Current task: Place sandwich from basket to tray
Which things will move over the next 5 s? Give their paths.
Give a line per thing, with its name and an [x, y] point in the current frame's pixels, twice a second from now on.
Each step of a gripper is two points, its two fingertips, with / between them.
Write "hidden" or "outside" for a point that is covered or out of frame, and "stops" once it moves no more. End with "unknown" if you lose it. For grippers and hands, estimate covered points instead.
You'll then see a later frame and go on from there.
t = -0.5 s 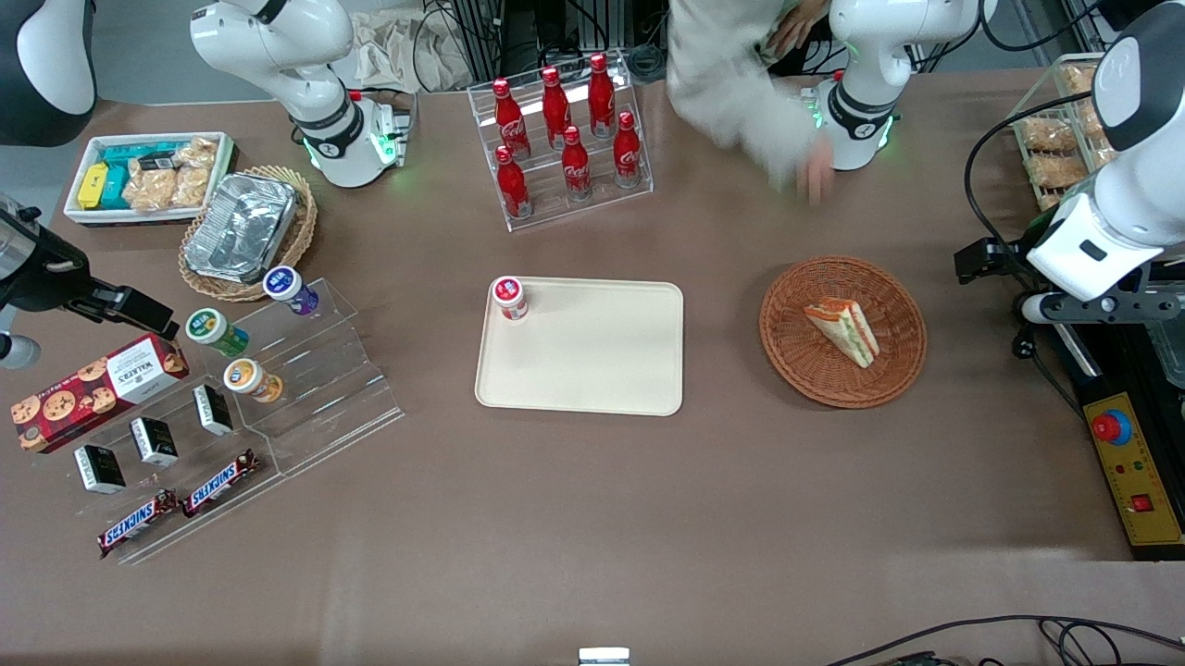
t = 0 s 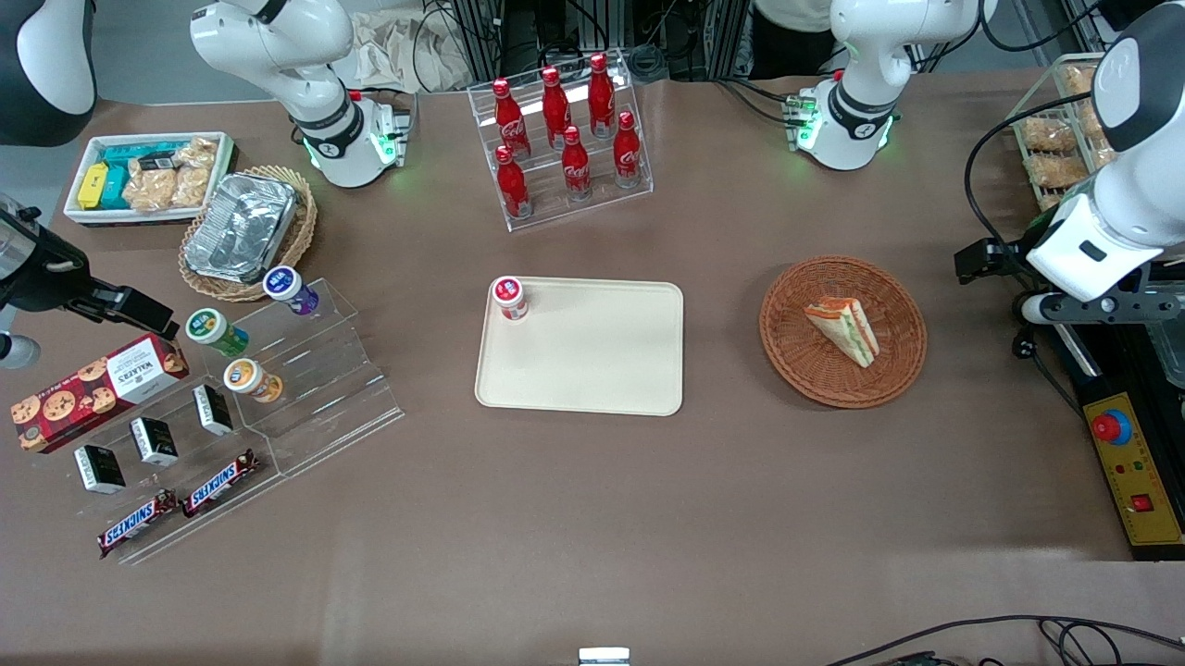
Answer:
wrapped triangular sandwich: [844, 329] [844, 329] [844, 329] [844, 329] [844, 329] [844, 329] [844, 330] [845, 333] [867, 321] [857, 317] [814, 321]
gripper: [963, 278]/[1034, 277] [941, 299]/[1006, 292] [914, 303]/[972, 293] [868, 324]/[913, 301] [846, 330]/[887, 304] [840, 327]/[879, 300] [831, 328]/[866, 304] [839, 327]/[853, 317] [872, 315]/[882, 308] [889, 296]/[899, 292] [803, 282]/[814, 280]

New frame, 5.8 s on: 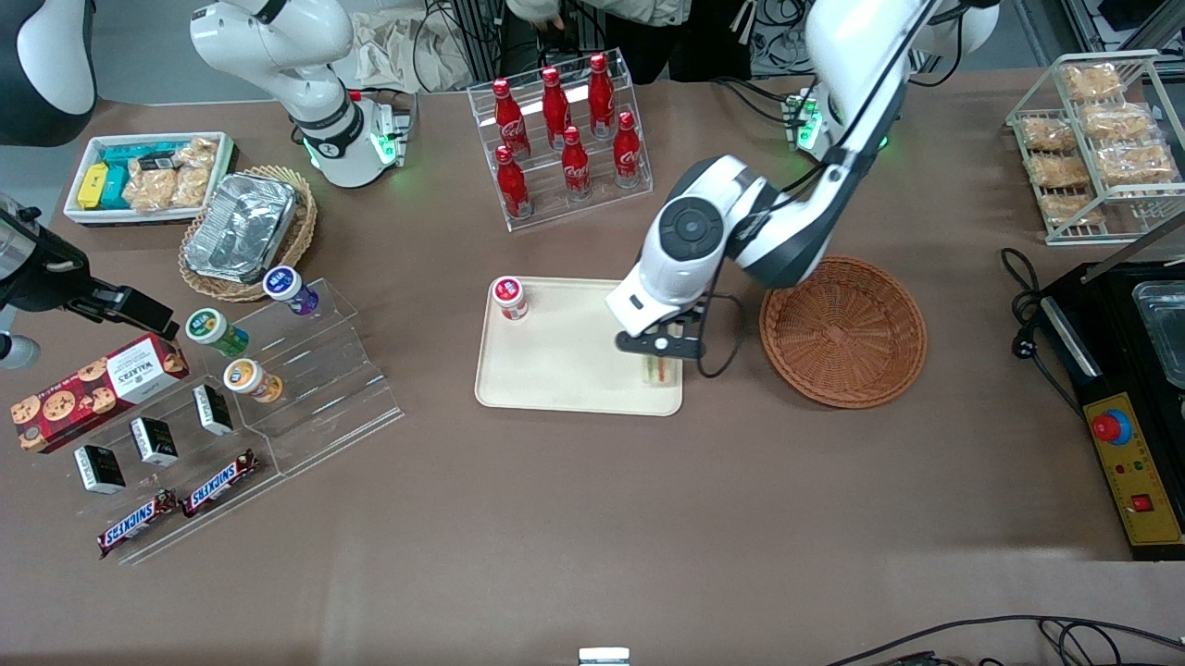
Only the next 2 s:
gripper: [651, 323]/[659, 324] [636, 335]/[646, 336] [647, 340]/[684, 342] [741, 331]/[805, 329] [883, 309]/[955, 307]

